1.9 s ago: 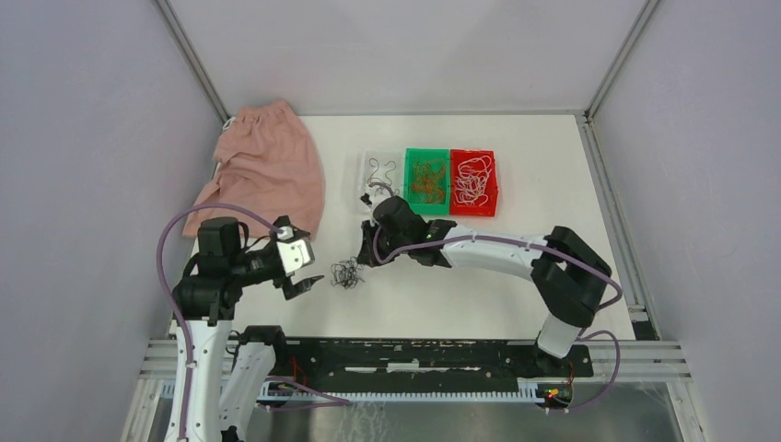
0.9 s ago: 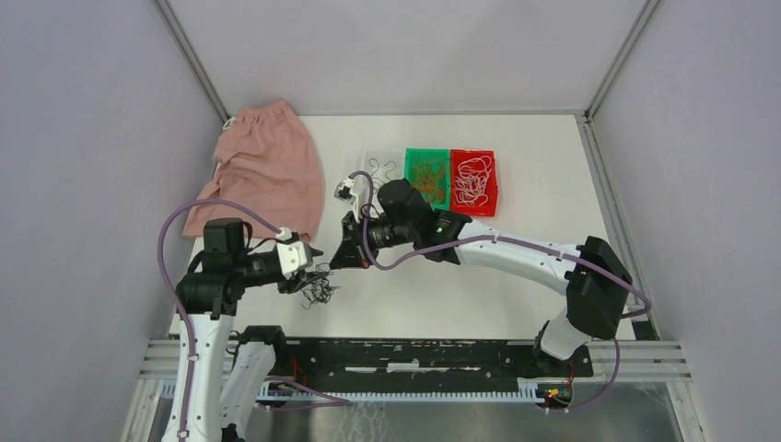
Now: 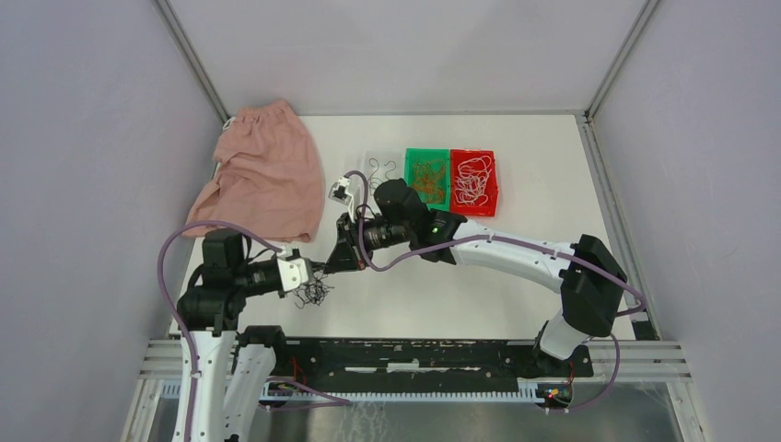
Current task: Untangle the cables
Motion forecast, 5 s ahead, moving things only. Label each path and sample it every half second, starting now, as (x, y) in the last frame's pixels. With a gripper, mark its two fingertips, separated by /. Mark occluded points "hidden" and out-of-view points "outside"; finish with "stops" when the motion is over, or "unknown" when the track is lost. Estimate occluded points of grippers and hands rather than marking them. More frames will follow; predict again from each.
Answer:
thin black cable: (312, 291) (316, 281) (320, 266) (305, 265) (311, 258) (334, 245) (338, 231) (320, 242) (322, 247) stops
thin black cable: (312, 292) (316, 282) (321, 269) (307, 267) (314, 262) (342, 258) (360, 253) (344, 270) (337, 276) (325, 276) (335, 285)
robot's left gripper: (325, 265)/(325, 265) (325, 259)/(325, 259) (327, 242)/(327, 242) (327, 233)/(327, 233) (327, 226)/(327, 226) (319, 201)/(319, 201) (302, 169)/(302, 169) (297, 173)/(297, 173) (305, 185)/(305, 185) (308, 190)/(308, 190) (308, 190)/(308, 191)
robot's right gripper: (324, 270)/(324, 270) (329, 267)/(334, 259) (346, 228)/(357, 219) (313, 253)/(324, 247) (308, 247)/(310, 247) (351, 259)/(352, 259) (382, 259)/(386, 259) (373, 254)/(395, 244) (360, 248)/(378, 230) (329, 244)/(341, 223) (309, 276)/(317, 250)

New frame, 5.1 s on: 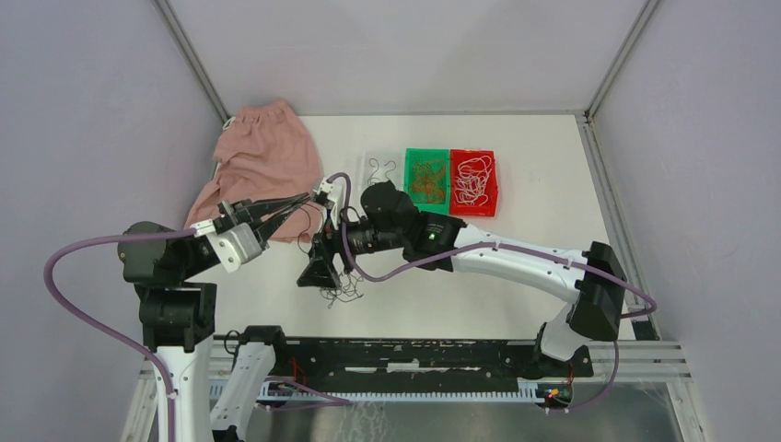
thin black cable: (322, 254) (314, 249) (304, 236) (290, 216) (267, 197) (277, 221) (307, 222) stops
thin black cable: (340, 288) (327, 279) (329, 268) (333, 244) (314, 221) (320, 282) (332, 269) (315, 281) (337, 276) (317, 288) (332, 303)
robot's left gripper: (309, 192)/(309, 192) (308, 193)/(308, 193) (294, 187)/(295, 188) (256, 147)/(256, 147) (184, 124)/(184, 124) (266, 136)/(266, 136) (284, 164)/(285, 164) (291, 162)/(291, 162) (292, 162)/(292, 162) (288, 155)/(288, 156) (289, 151)/(289, 151)
robot's right gripper: (298, 280)/(308, 254) (303, 279)/(314, 261) (317, 281)/(329, 270) (339, 280)/(354, 272) (343, 275)/(358, 270) (339, 252)/(358, 239) (344, 237)/(359, 219) (337, 251)/(347, 233) (324, 264)/(332, 250) (328, 263)/(336, 253) (321, 278)/(323, 265)

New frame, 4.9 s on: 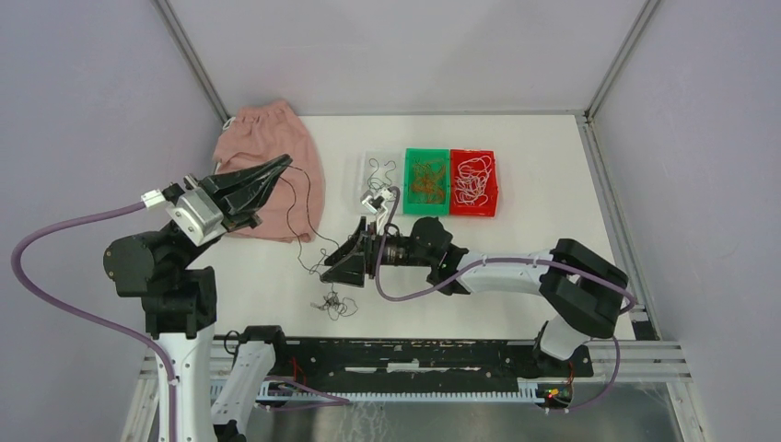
thin black cable: (306, 228) (311, 222) (312, 224) (310, 218) (312, 223) (312, 220) (309, 217) (303, 208) (298, 198) (290, 181) (261, 130)
thin black cable: (333, 303) (322, 304) (327, 276) (331, 267) (322, 294) (332, 264) (326, 284) (331, 274) (336, 263) (340, 252) (338, 235)
robot's left gripper: (289, 153)/(289, 153) (288, 149)/(288, 150) (289, 148)/(289, 148) (285, 146)/(286, 146) (285, 146)/(286, 147) (286, 148)/(287, 148) (284, 146)/(284, 147) (270, 126)/(272, 128) (250, 112)/(251, 113) (226, 66)/(227, 67) outside
robot's right gripper: (322, 276)/(325, 262) (326, 280)/(327, 269) (332, 283)/(333, 268) (327, 278)/(335, 261) (333, 278)/(344, 261) (330, 278)/(340, 262) (321, 261)/(335, 248) (319, 263)/(328, 255) (322, 262)/(332, 254) (344, 269)/(345, 268) (354, 271)/(354, 271)

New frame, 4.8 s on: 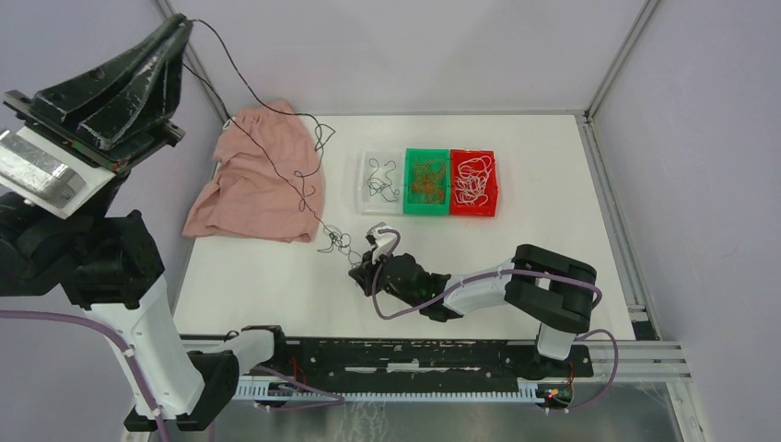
thin black cable: (276, 140) (232, 110) (227, 100) (231, 88) (74, 87) (154, 115) (319, 151) (352, 138) (378, 122) (383, 125) (381, 134)
thin black cable: (338, 242) (339, 221) (358, 224) (401, 219) (489, 277) (488, 278) (455, 256) (456, 255) (458, 254) stops
robot's left gripper: (183, 11)/(183, 11) outside outside outside outside (216, 31)/(216, 31) (318, 90)/(318, 90) (346, 70)/(346, 70) (373, 59)/(373, 59) (378, 47)/(378, 47) (367, 77)/(367, 77)
robot's right gripper: (350, 270)/(350, 270) (382, 277)/(382, 277) (436, 274)/(436, 274) (464, 269)/(464, 269) (495, 273)/(495, 273) (475, 257)/(475, 257) (450, 233)/(450, 233) (447, 227)/(447, 227) (450, 229)/(450, 229) stops

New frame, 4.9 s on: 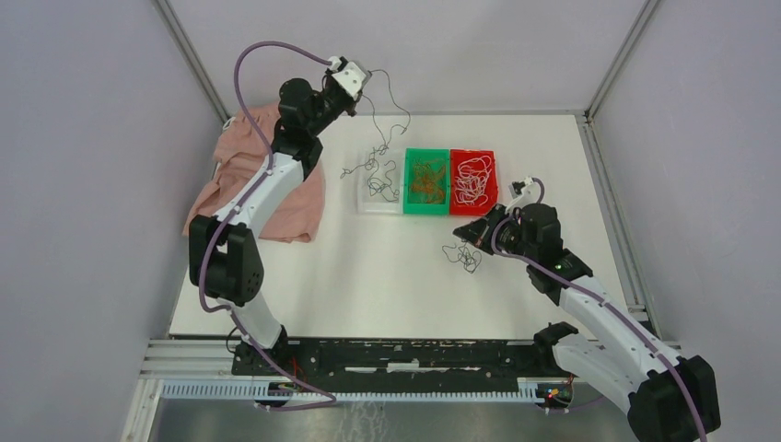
thin black cable: (382, 132) (376, 148) (370, 164) (365, 172) (348, 178) (345, 190) (350, 195) (356, 197) stops
thin black cable: (463, 255) (461, 247) (460, 239) (438, 199) (395, 178) (382, 188) stops
robot's left gripper: (370, 72)/(370, 72) (369, 97)/(369, 97) (353, 131)/(353, 131) (331, 142)/(331, 142) (321, 138)/(321, 138) (335, 138)/(335, 138) (353, 147)/(353, 147) (375, 139)/(375, 139) (388, 162)/(388, 162) (384, 149)/(399, 168) (357, 142)/(378, 162)
robot's right gripper: (455, 231)/(455, 231) (456, 233)/(456, 233) (454, 234)/(454, 234) (428, 165)/(428, 165) (373, 128)/(373, 128) (376, 176)/(377, 176) (393, 154)/(407, 157) (426, 170)/(439, 173) (408, 200)/(421, 199) (366, 202)/(375, 199) (354, 183)/(356, 182)

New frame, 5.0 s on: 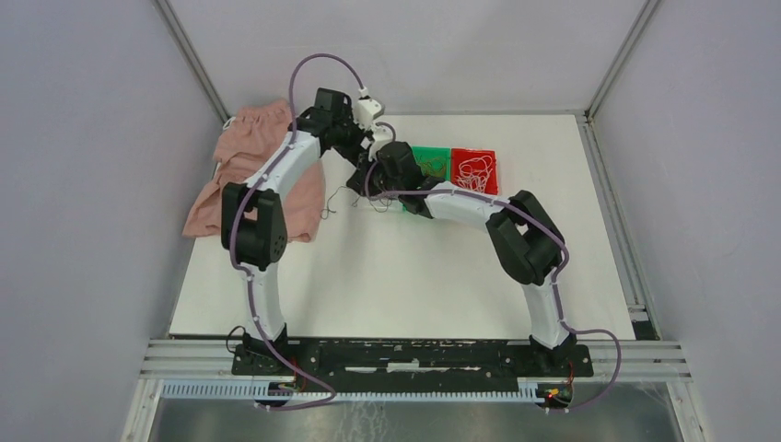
thin black cable: (358, 197) (367, 189) (375, 186) (379, 184) (376, 195) (368, 211) (373, 210) (375, 209) (375, 211) stops
thin black cable: (381, 192) (390, 178) (391, 178) (392, 178) (387, 191) (372, 210) (375, 213) stops
clear plastic bin: (382, 179) (392, 171) (393, 169) (394, 167) (392, 184) (373, 208) stops
green bin with orange cables: (428, 179) (438, 172) (438, 171) (439, 169) (436, 178) (419, 194) stops
robot's left gripper: (353, 142)/(373, 162) (343, 145)/(363, 165) (336, 189)/(347, 210) (337, 201)/(344, 216) (342, 208)/(342, 208) (344, 191)/(344, 191) (362, 188)/(362, 188) (374, 181)/(374, 181) (358, 194)/(358, 194) (374, 202)/(374, 202) (366, 185)/(376, 208)
robot's right gripper: (351, 181)/(353, 181) (390, 182)/(391, 182) (386, 176)/(386, 176) (387, 181)/(387, 181) (384, 196)/(384, 196) (366, 217)/(366, 217) (382, 183)/(386, 184) (394, 188)/(400, 190) (405, 183)/(412, 185) (416, 181)/(422, 183) (436, 177)/(442, 179)

